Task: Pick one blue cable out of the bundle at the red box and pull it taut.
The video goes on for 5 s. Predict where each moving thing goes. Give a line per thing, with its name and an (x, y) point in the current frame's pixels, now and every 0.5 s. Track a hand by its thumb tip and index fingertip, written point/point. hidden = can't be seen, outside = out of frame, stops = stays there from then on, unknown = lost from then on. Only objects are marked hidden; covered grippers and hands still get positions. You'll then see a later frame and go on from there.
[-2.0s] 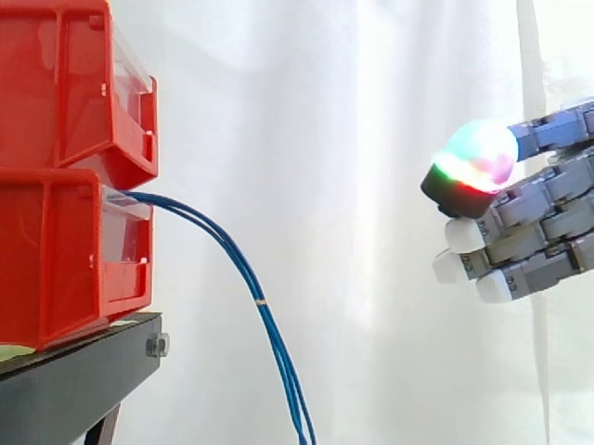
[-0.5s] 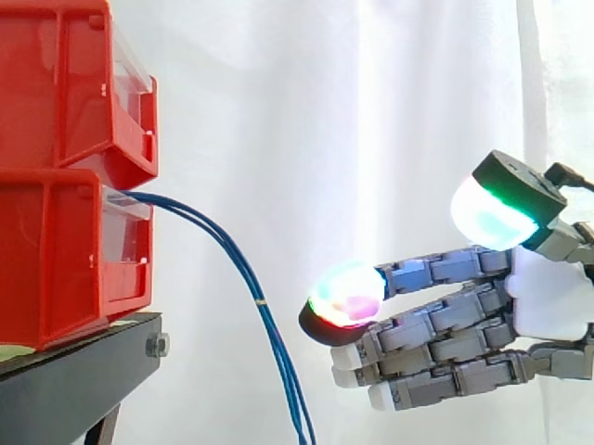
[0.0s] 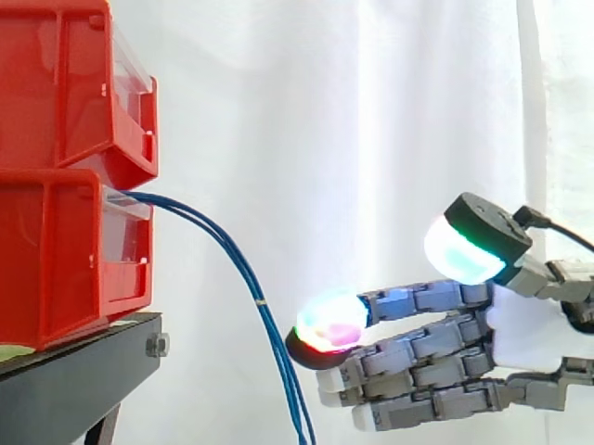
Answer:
five-fingered robot hand: (455, 255)/(329, 325) (437, 258)/(302, 324) (424, 266)/(281, 328) (416, 280)/(269, 341) (408, 295)/(257, 354) (398, 304)/(244, 360) (383, 307)/(230, 358) (358, 317)/(227, 362) (333, 327)/(224, 366) (315, 320)/(226, 354) (301, 318)/(225, 345)

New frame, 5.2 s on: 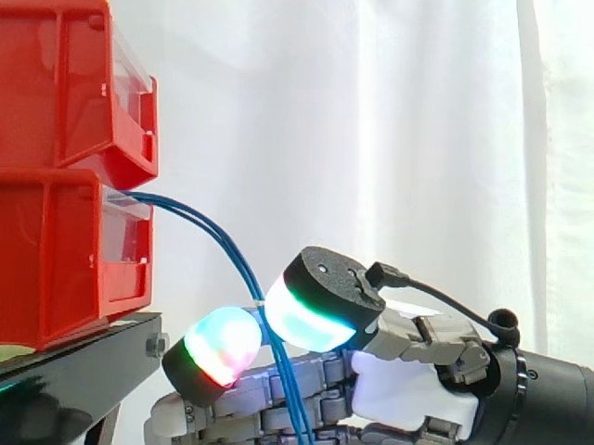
blue cable: (255, 286) (263, 282) (261, 281) (260, 280) (259, 282) (269, 277) (296, 260) (320, 243) (333, 233) (335, 233) (333, 238)
blue cable: (252, 286) (260, 283) (259, 282) (258, 281) (257, 283) (267, 278) (294, 261) (318, 244) (331, 234) (334, 235) (331, 239)
blue cable with yellow tie: (251, 287) (258, 284) (258, 283) (257, 283) (257, 284) (267, 279) (293, 261) (317, 244) (330, 234) (332, 235) (330, 240)
five-fingered robot hand: (297, 320)/(224, 344) (295, 317)/(239, 332) (297, 296)/(236, 324) (299, 274)/(233, 316) (296, 288)/(238, 319) (303, 283)/(252, 311) (326, 255)/(278, 286) (359, 247)/(301, 268) (384, 250)/(316, 260) (374, 233)/(318, 261) (390, 259)/(327, 275)

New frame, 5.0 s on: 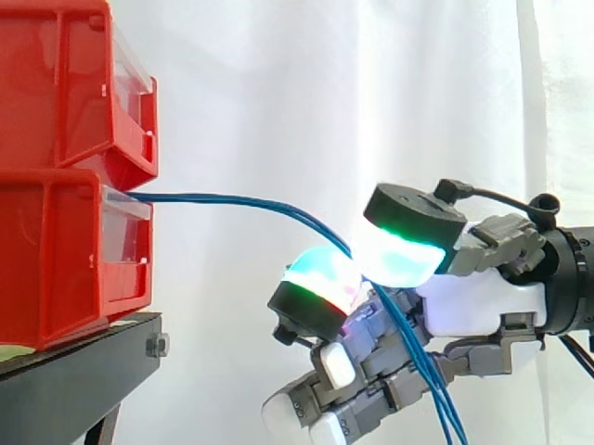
blue cable: (333, 238) (334, 236) (336, 234) (337, 235) (338, 237) (338, 240) (343, 246) (353, 256) (352, 254) (350, 252) (343, 250)
blue cable: (331, 239) (332, 238) (335, 237) (335, 238) (336, 240) (337, 242) (342, 248) (351, 256) (350, 255) (348, 254) (341, 252)
blue cable with yellow tie: (330, 240) (331, 238) (334, 238) (334, 239) (335, 240) (336, 242) (340, 248) (349, 256) (349, 254) (347, 254) (340, 252)
five-fingered robot hand: (390, 259)/(327, 275) (382, 244)/(329, 276) (380, 240)/(333, 274) (390, 253)/(334, 275) (403, 269)/(333, 276) (405, 272)/(333, 277) (372, 233)/(332, 278) (372, 236)/(332, 278) (374, 235)/(332, 277) (383, 241)/(329, 276) (383, 242)/(325, 277)

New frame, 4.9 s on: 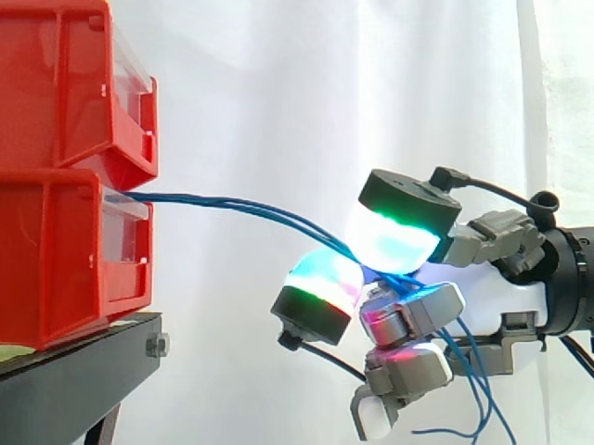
blue cable: (348, 252) (323, 242) (318, 246) (314, 247) (312, 248) (309, 248) (308, 248) (323, 230) (330, 220) (335, 216) (336, 216)
blue cable: (346, 254) (321, 243) (316, 247) (313, 248) (310, 249) (308, 249) (307, 249) (321, 230) (327, 220) (332, 216) (334, 217)
blue cable with yellow tie: (344, 254) (320, 244) (315, 248) (312, 249) (310, 251) (309, 252) (309, 252) (326, 235) (334, 225) (338, 221) (340, 222)
five-fingered robot hand: (384, 244)/(327, 276) (377, 233)/(316, 280) (367, 231)/(308, 282) (354, 243)/(305, 283) (353, 243)/(305, 286) (354, 240)/(306, 289) (351, 242)/(307, 289) (351, 217)/(310, 258) (358, 212)/(318, 247) (371, 217)/(324, 245) (367, 192)/(324, 245)

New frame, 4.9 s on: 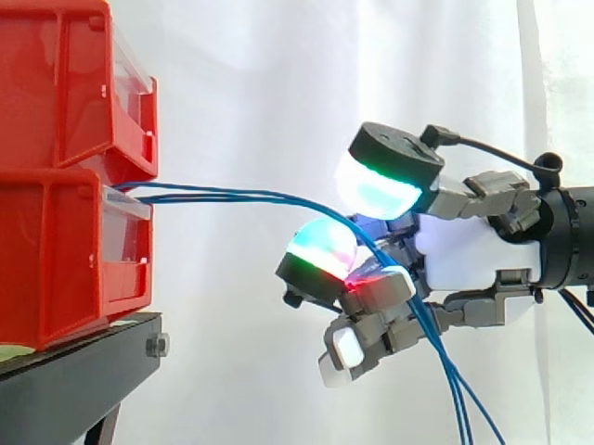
blue cable with yellow tie: (341, 221) (340, 225) (340, 223) (340, 221) (340, 223) (341, 225) (244, 276) (269, 283) (257, 281) stops
five-fingered robot hand: (369, 190)/(324, 245) (357, 202)/(324, 246) (371, 206)/(325, 245) (381, 210)/(326, 245) (375, 211)/(328, 244) (369, 211)/(330, 243) (371, 183)/(330, 243) (358, 198)/(330, 243) (380, 227)/(330, 243) (357, 180)/(330, 243) (356, 199)/(330, 245)

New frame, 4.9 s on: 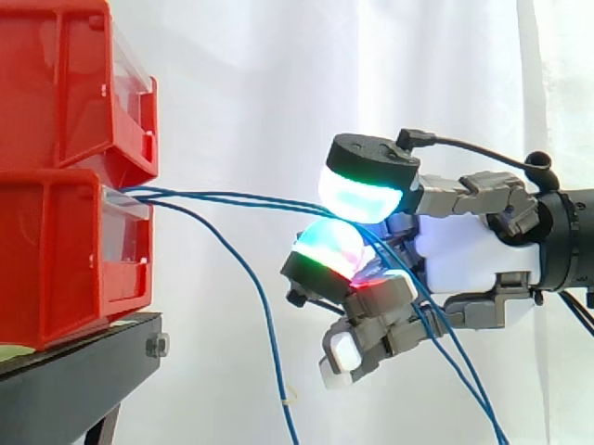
blue cable: (342, 220) (343, 222) (339, 220) (317, 246) (265, 283) (260, 287) stops
blue cable with yellow tie: (256, 281) (256, 281) (253, 281) (253, 281) (249, 286) (245, 289) stops
five-fingered robot hand: (353, 197)/(330, 245) (368, 210)/(330, 245) (378, 197)/(330, 246) (384, 224)/(330, 246) (391, 245)/(330, 246) (366, 215)/(330, 246) (356, 201)/(331, 246) (366, 212)/(331, 247) (373, 219)/(331, 248) (357, 206)/(331, 248) (351, 200)/(332, 246)

